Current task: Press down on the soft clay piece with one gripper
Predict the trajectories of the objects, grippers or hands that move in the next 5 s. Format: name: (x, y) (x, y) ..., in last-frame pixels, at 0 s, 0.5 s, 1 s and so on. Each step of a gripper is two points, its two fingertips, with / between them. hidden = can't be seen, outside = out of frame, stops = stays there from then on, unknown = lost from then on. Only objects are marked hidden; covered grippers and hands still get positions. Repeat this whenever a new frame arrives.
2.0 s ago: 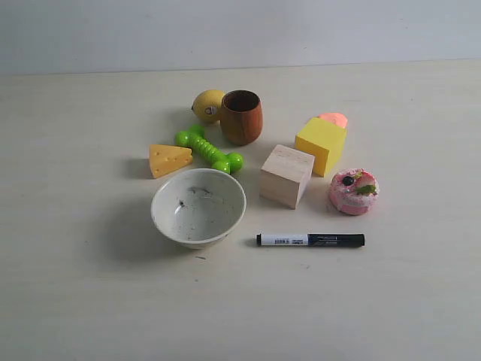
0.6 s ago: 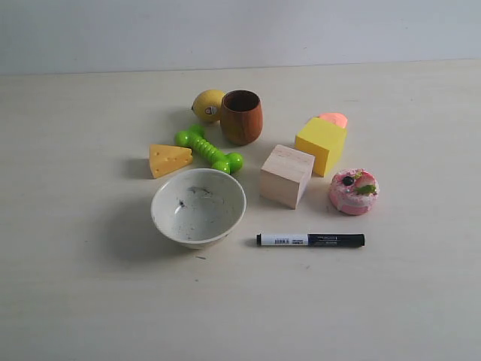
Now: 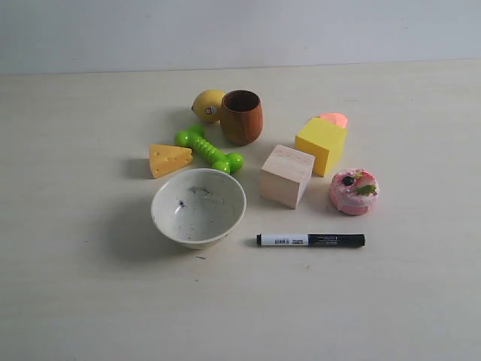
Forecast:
robot's right gripper: outside outside outside (403, 28)/(403, 28) (347, 76)/(347, 76) (336, 62)/(337, 62) (334, 41)/(334, 41) (331, 107)/(331, 107) (336, 111)/(336, 111) (329, 117)/(330, 117) (329, 123)/(330, 123)

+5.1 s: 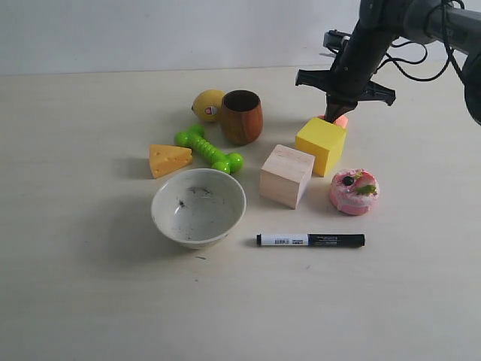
robot's right gripper: (329, 124)/(329, 124) (328, 127)/(328, 127) (327, 131)/(328, 131) (315, 126)/(330, 130) (315, 121)/(329, 124) (321, 122)/(325, 123) (319, 119)/(322, 119) (311, 109)/(327, 113) (314, 110)/(317, 111) (326, 75)/(326, 75) (348, 57)/(349, 57)

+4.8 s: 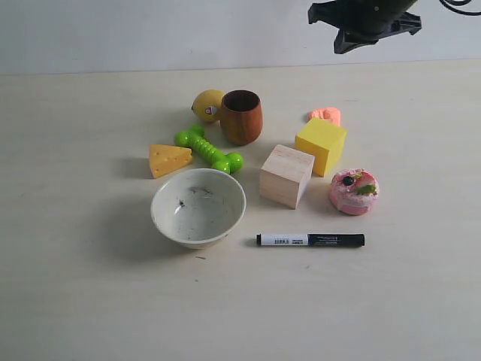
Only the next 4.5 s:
robot's right gripper: (338, 53)/(338, 53) (378, 51)/(378, 51) outside outside outside outside outside stops

